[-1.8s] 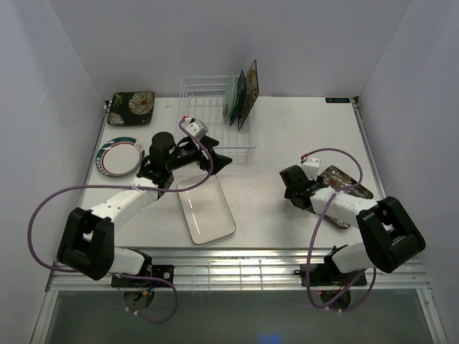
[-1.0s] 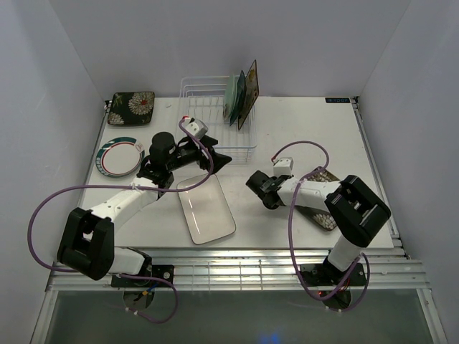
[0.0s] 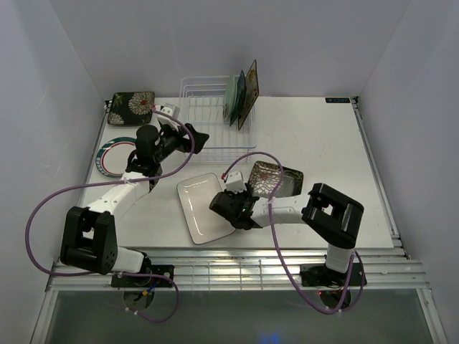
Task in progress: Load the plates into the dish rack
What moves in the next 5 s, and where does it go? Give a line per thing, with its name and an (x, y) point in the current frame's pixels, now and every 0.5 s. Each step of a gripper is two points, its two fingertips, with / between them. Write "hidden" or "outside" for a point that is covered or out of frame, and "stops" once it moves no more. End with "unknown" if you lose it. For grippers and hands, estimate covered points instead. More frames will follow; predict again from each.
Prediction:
black floral square plate: (275, 186) (273, 188) (272, 189) (272, 189) (272, 189) (272, 189) (270, 186) (266, 186) stops
robot's left gripper: (189, 129)/(207, 135) (191, 130)/(209, 136) (218, 141)/(232, 153) (237, 159)/(249, 170) (243, 172)/(253, 182) (250, 175)/(259, 183) (249, 177)/(258, 185) (245, 175)/(256, 184) (240, 169)/(252, 178) (239, 169)/(251, 179) (242, 141)/(253, 156)
robot's right gripper: (240, 201)/(248, 198) (235, 203)/(251, 198) (278, 186)/(295, 188) (295, 188)/(309, 194) (291, 192)/(301, 196) (289, 190)/(296, 193) (290, 188)/(295, 190) (288, 190)/(293, 192) (284, 190)/(288, 191) (285, 190)/(286, 190) (294, 187)/(294, 187)

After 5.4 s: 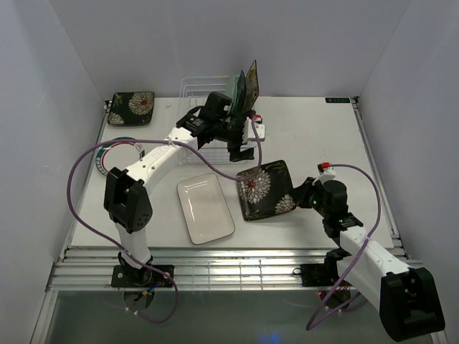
black floral square plate: (266, 191) (262, 193) (259, 197) (260, 194) (261, 192) (266, 187) (266, 182) (265, 177) (265, 177) (265, 173) (270, 161)
robot's left gripper: (256, 133)/(255, 158) (268, 149)/(261, 173) (279, 154)/(271, 175) (272, 152)/(266, 173) (257, 148)/(252, 166) (248, 162)/(248, 186) (252, 182)/(259, 206) (259, 194)/(266, 216) (258, 197)/(264, 213) (264, 199)/(265, 202) (271, 194)/(272, 197)
robot's right gripper: (290, 190)/(290, 190) (285, 188)/(285, 188) (281, 188)/(281, 188) (282, 186)/(282, 186) (283, 185)/(283, 185) (287, 178)/(287, 178) (287, 175)/(288, 175) (287, 176)/(287, 176) (286, 174)/(286, 174) (287, 176)/(287, 176) (293, 169)/(293, 169)

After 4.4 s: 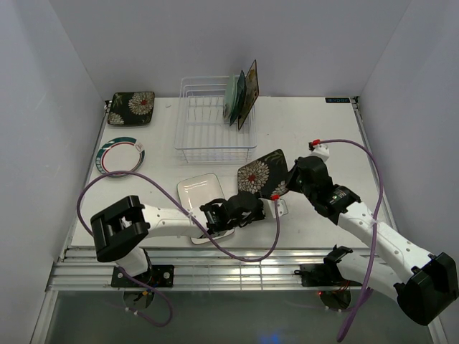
black floral square plate: (264, 176) (269, 165) (274, 153) (271, 137) (251, 116) (232, 95) (223, 92) (228, 90) (225, 92) (217, 95) (217, 100)
robot's left gripper: (264, 199)/(265, 203) (267, 198)/(268, 201) (275, 180)/(276, 182) (276, 162)/(277, 164) (261, 136)/(262, 138) (235, 119)/(237, 121) (224, 117)/(225, 118) (228, 114)/(229, 115) (224, 113)/(225, 114) (218, 109)/(219, 109) (220, 111)/(221, 112)
robot's right gripper: (286, 175)/(286, 175) (289, 174)/(289, 174) (295, 152)/(296, 152) (294, 132)/(294, 132) (276, 105)/(276, 105) (249, 88)/(249, 88) (235, 86)/(235, 86) (237, 85)/(238, 86) (231, 83)/(232, 83) (221, 78)/(221, 78) (217, 83)/(217, 83)

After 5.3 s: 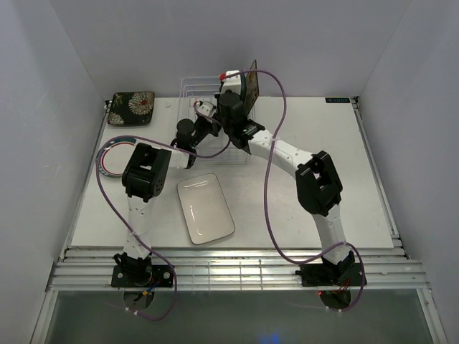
robot's left gripper: (226, 114)/(227, 115) (224, 114)/(225, 115) (224, 117)/(225, 118) (222, 117)/(231, 125) (221, 114)/(233, 123) (220, 104)/(231, 113) (222, 101)/(229, 106) (222, 99)/(224, 100) (220, 98)/(222, 100) (227, 105)/(230, 107) (229, 104)/(232, 106)
robot's right gripper: (226, 97)/(226, 97) (247, 85)/(248, 85) (256, 111)/(262, 111) (261, 116)/(268, 117) (263, 118)/(270, 119) (264, 121)/(271, 121) (267, 123)/(273, 124) (268, 126)/(274, 127) (271, 131)/(278, 132) stops

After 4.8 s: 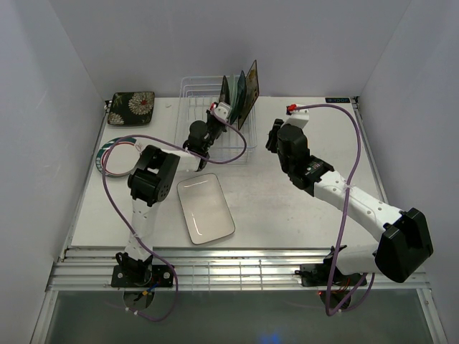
robot's left gripper: (229, 105)/(232, 107) (225, 103)/(229, 104) (224, 99)/(226, 100) (226, 92)/(229, 93) (229, 86)/(232, 88) (230, 84)/(233, 86) (228, 87)/(231, 88) (225, 100)/(227, 101) (220, 108)/(232, 117) (211, 92)/(230, 105) (206, 64)/(227, 75)
robot's right gripper: (271, 132)/(278, 133) (269, 132)/(276, 133) (268, 135)/(274, 136) (264, 137)/(271, 138) (263, 138)/(269, 139) (263, 138)/(269, 139) (262, 139)/(269, 139) (263, 141)/(269, 141) (264, 143)/(270, 143) stops

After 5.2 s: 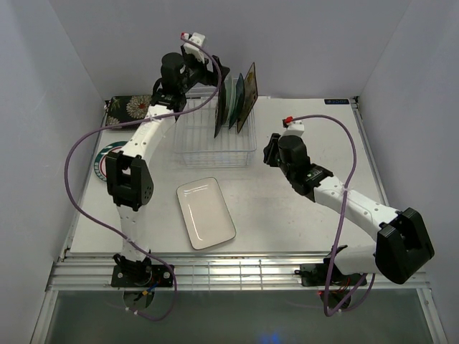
robot's left gripper: (210, 61)/(229, 70) (213, 85)/(231, 89) (214, 99)/(231, 102) (218, 98)/(233, 101) (221, 92)/(234, 95) (221, 90)/(231, 93) (221, 90)/(228, 93) (223, 93)/(227, 94) (220, 92)/(223, 93) (219, 96)/(222, 97) (220, 96)/(223, 96)

